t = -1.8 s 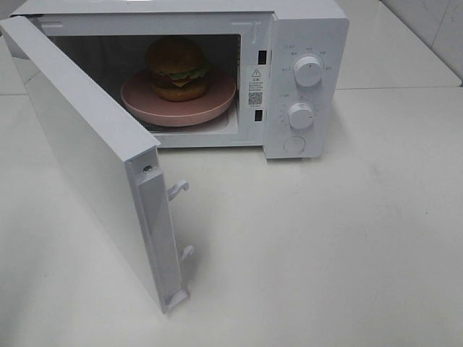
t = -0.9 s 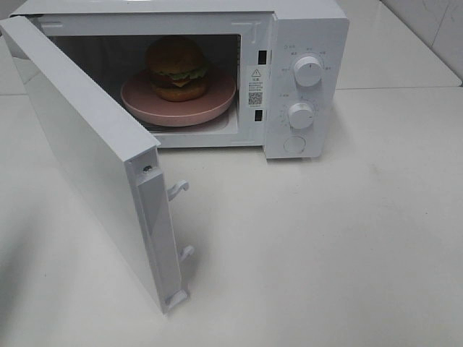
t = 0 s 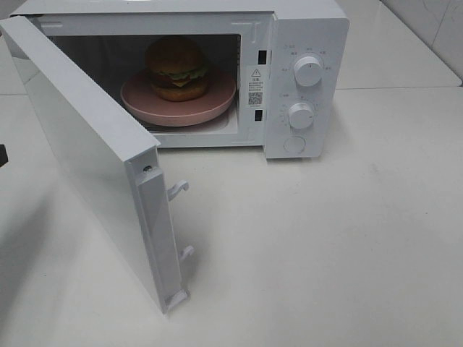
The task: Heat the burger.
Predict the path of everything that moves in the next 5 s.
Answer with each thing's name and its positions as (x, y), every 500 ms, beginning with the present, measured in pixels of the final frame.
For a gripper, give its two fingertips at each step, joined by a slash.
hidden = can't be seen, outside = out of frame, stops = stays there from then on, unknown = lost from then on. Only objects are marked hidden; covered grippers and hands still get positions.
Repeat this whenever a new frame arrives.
white microwave door: (91, 155) (91, 155) (141, 113) (150, 96) (150, 92) stops
left gripper: outside (31, 116)/(35, 123) (75, 105)/(78, 111) (117, 96)/(120, 102) (170, 99)/(174, 105) (220, 94)/(224, 99) (245, 94)/(249, 99) (289, 126)/(295, 131) (231, 143)/(238, 148) (71, 137)/(76, 142) outside

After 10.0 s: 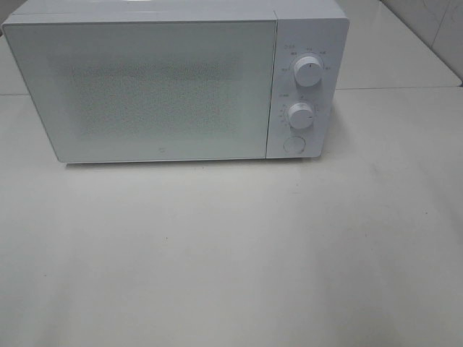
right gripper: outside outside (431, 55)/(460, 52) (413, 83)/(454, 84) (355, 114)/(419, 112) (317, 127)/(377, 128) (307, 102)/(362, 104) (290, 112)/(346, 112) (279, 111)/(338, 112) (269, 106)/(331, 107) (271, 115)/(330, 115)

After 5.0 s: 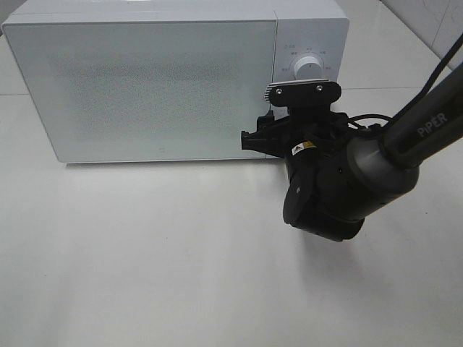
right gripper: (271, 115)/(330, 115) (285, 115)/(316, 115) (287, 114)/(314, 117) (292, 108)/(309, 124) (299, 104)/(301, 128) (301, 103)/(298, 128) (302, 103)/(298, 128) (293, 103)/(290, 133) (278, 101)/(278, 142) (250, 82)/(256, 146) (260, 72)/(266, 140)

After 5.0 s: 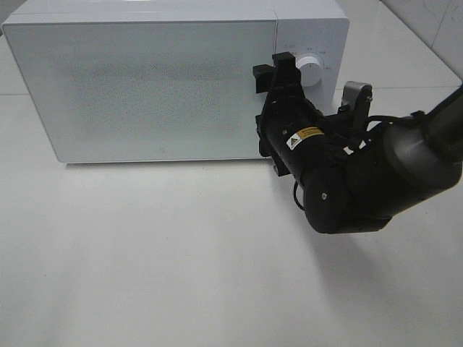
right gripper: (260, 72)/(266, 140) (233, 74)/(230, 108) (239, 139)/(243, 125) (329, 206)/(333, 198) (415, 228)/(416, 222) outside outside outside outside outside outside

